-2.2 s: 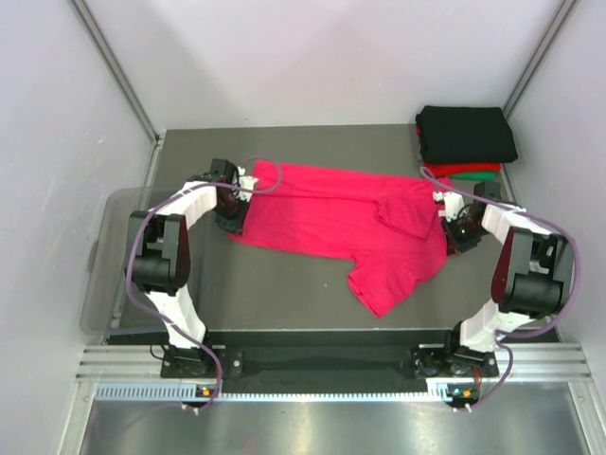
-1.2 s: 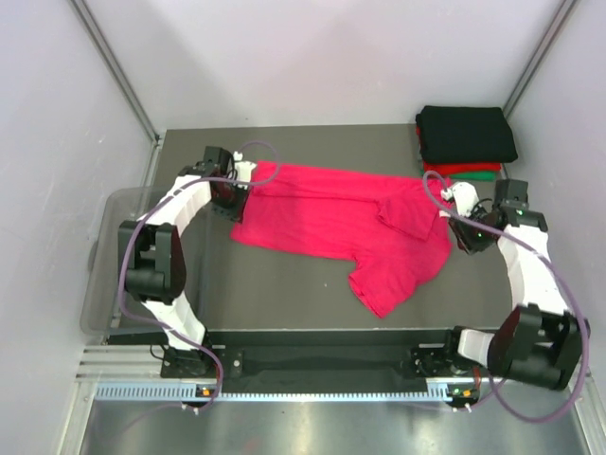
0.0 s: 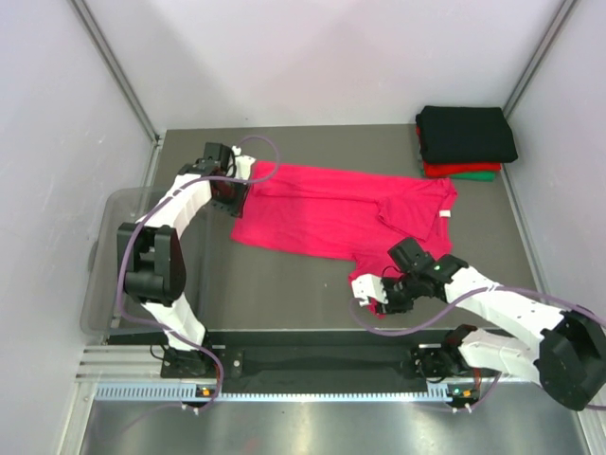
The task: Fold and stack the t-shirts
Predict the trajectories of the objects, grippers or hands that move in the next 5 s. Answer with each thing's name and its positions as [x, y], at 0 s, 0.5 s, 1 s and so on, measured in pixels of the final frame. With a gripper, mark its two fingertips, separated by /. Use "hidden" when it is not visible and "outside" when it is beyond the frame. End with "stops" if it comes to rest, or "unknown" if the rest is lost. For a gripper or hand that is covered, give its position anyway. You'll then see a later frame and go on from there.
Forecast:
bright pink t-shirt: [355, 222] [355, 222] [355, 222] [355, 222] [355, 222] [355, 222] [355, 222] [355, 222] [356, 221] [357, 215] [357, 209]
robot's left gripper: [236, 215]/[241, 217] [235, 216]/[241, 218] [237, 219]/[243, 221] [238, 232]/[245, 236] [240, 235]/[248, 240] [238, 239]/[247, 244] [234, 232]/[243, 239] [234, 236]/[239, 240] [238, 240]/[238, 240] [236, 230]/[236, 230] [239, 202]/[239, 202]
robot's right gripper: [384, 311]/[381, 301] [384, 319]/[381, 307] [383, 305]/[383, 305] [389, 299]/[389, 299] [390, 298]/[390, 298] [390, 298]/[390, 298] [390, 298]/[390, 298] [391, 297]/[391, 297] [395, 292]/[395, 292] [415, 258]/[415, 258] [432, 215]/[432, 215]

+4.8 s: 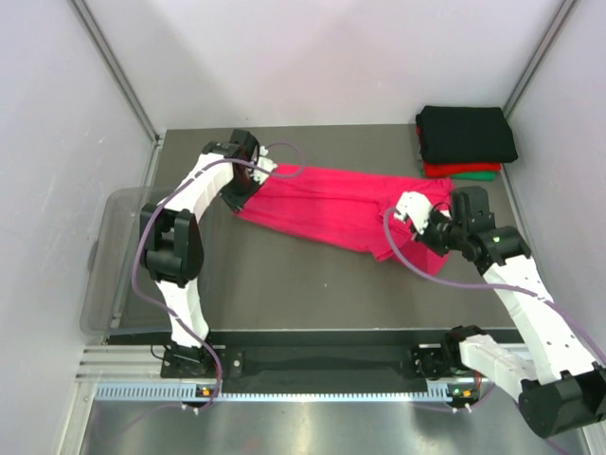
robot's left gripper: [236, 212]/[236, 212] [244, 204]/[244, 204] [251, 184]/[251, 184] [247, 178]/[255, 184] [249, 178]/[257, 183] [253, 200]/[261, 205] [252, 202]/[260, 207] [245, 206]/[252, 211] [244, 194]/[252, 199] [255, 192]/[257, 193] [249, 209]/[251, 210]
robot's right gripper: [422, 237]/[422, 237] [435, 202]/[435, 202] [426, 182]/[426, 182] [421, 171]/[426, 167] [432, 195]/[438, 190] [431, 228]/[439, 222] [433, 238]/[433, 238] [450, 245]/[451, 245] [453, 228]/[457, 226] [415, 217]/[418, 214] [395, 212]/[399, 208]

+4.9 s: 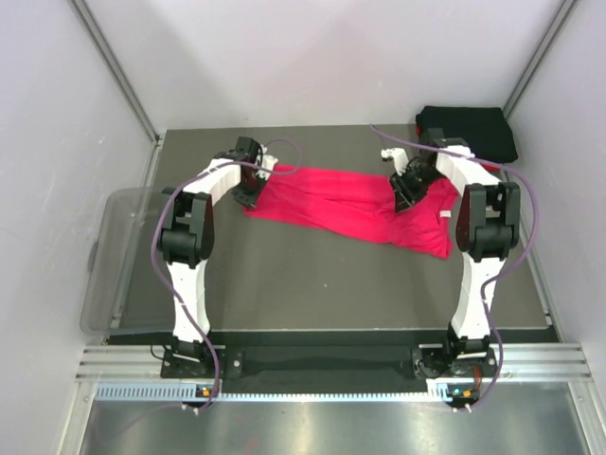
bright pink t-shirt: [357, 207] [357, 207] [356, 207] [355, 204] [355, 204] [355, 204] [354, 205] [351, 208] [350, 213] [350, 218] [350, 221]
robot's left gripper: [250, 208]/[251, 209] [247, 212]/[249, 212] [246, 214]/[247, 214] [231, 201]/[240, 206] [233, 203]/[244, 212] [242, 200]/[253, 208] [250, 208]/[250, 208] [246, 222]/[246, 222] [241, 232]/[241, 232] [237, 246]/[238, 248] [242, 243]/[249, 251]
robot's right gripper: [395, 212]/[399, 208] [389, 210]/[394, 205] [384, 200]/[384, 200] [381, 185]/[389, 178] [420, 197]/[430, 189] [433, 227]/[444, 221] [445, 237]/[457, 231] [441, 245]/[452, 241] [449, 244]/[449, 244] [454, 244]/[456, 243] [459, 236]/[467, 233]

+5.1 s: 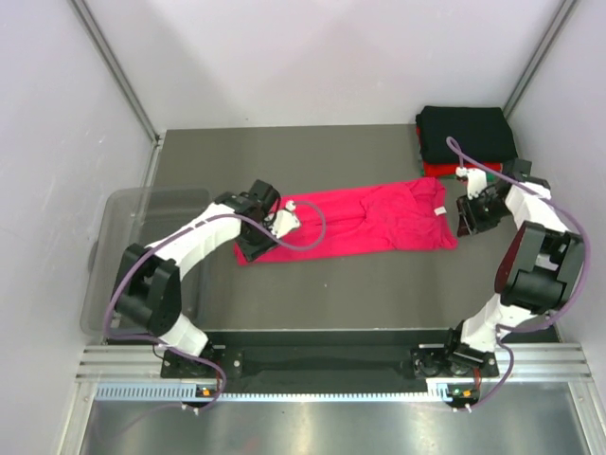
bright pink t-shirt: [350, 221] [350, 221] [350, 221] [346, 227] [342, 232] [337, 235] [330, 239] [334, 242] stops
robot's left gripper: [246, 249]/[252, 259] [245, 251]/[249, 262] [248, 258]/[248, 258] [245, 273]/[245, 273] [241, 283]/[241, 283] [238, 290]/[238, 290] [251, 313]/[251, 313] [312, 314]/[312, 314] [310, 326]/[310, 326] [307, 321]/[307, 321] [307, 321]/[307, 321]
robot's right gripper: [460, 235]/[467, 232] [459, 240]/[468, 236] [452, 238]/[461, 236] [435, 214]/[444, 211] [426, 214]/[436, 210] [422, 212]/[424, 211] [400, 188]/[400, 187] [377, 160]/[378, 160] [393, 155]/[402, 149] [391, 176]/[399, 169] [390, 185]/[396, 180]

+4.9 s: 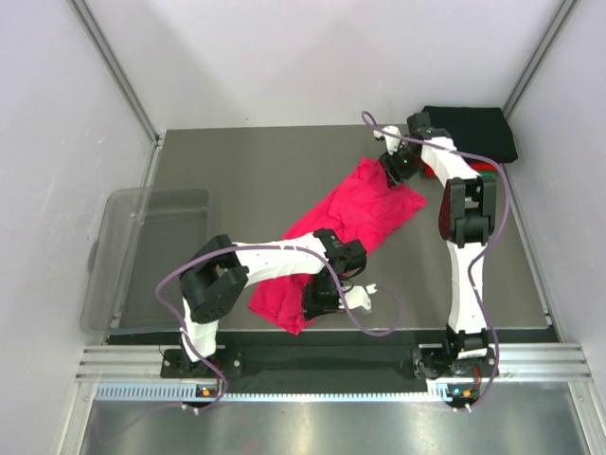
bright pink t-shirt: [336, 244] [337, 241] [336, 236] [341, 231] [343, 227] [343, 227] [343, 227] [343, 227] [343, 227] [343, 225] [345, 210]
robot's left gripper: [307, 321]/[307, 321] [314, 319]/[314, 319] [339, 324]/[339, 324] [367, 321]/[366, 326] [377, 291]/[377, 301] [322, 202]/[328, 210] [270, 219]/[283, 217] [275, 270]/[286, 264] [291, 290]/[301, 287] [308, 300]/[310, 299] [308, 264]/[308, 264]
robot's right gripper: [388, 187]/[398, 179] [383, 172]/[383, 172] [364, 150]/[364, 150] [351, 138]/[354, 134] [358, 116]/[378, 103] [390, 116]/[418, 105] [390, 214]/[410, 216] [377, 284]/[395, 293] [372, 295]/[387, 303] [369, 304]/[376, 308] [375, 281]/[375, 281]

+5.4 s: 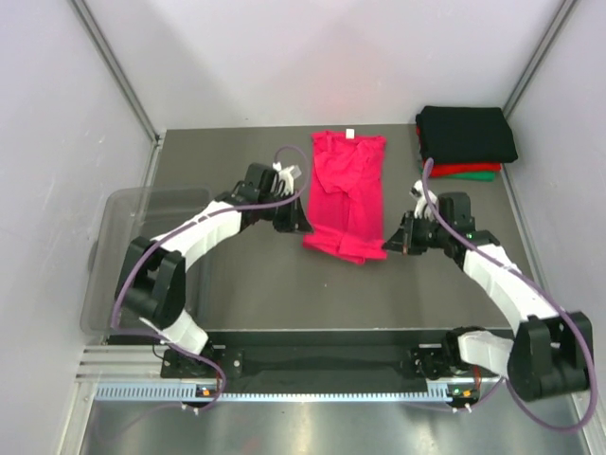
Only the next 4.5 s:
robot's left gripper: [313, 232]/[313, 232] [321, 204]/[321, 204] [318, 199]/[318, 199] [304, 196]/[315, 196] [292, 237]/[304, 235] [298, 242]/[309, 239] [306, 240]/[311, 237] [310, 234]/[310, 234] [310, 206]/[310, 206] [310, 203]/[310, 203]
robot's right gripper: [383, 246]/[383, 246] [380, 217]/[380, 217] [376, 202]/[376, 202] [376, 196]/[382, 196] [379, 235]/[390, 236] [375, 246]/[385, 250] [373, 247]/[378, 250] [378, 247]/[378, 247] [385, 233]/[385, 233] [389, 230]/[389, 230]

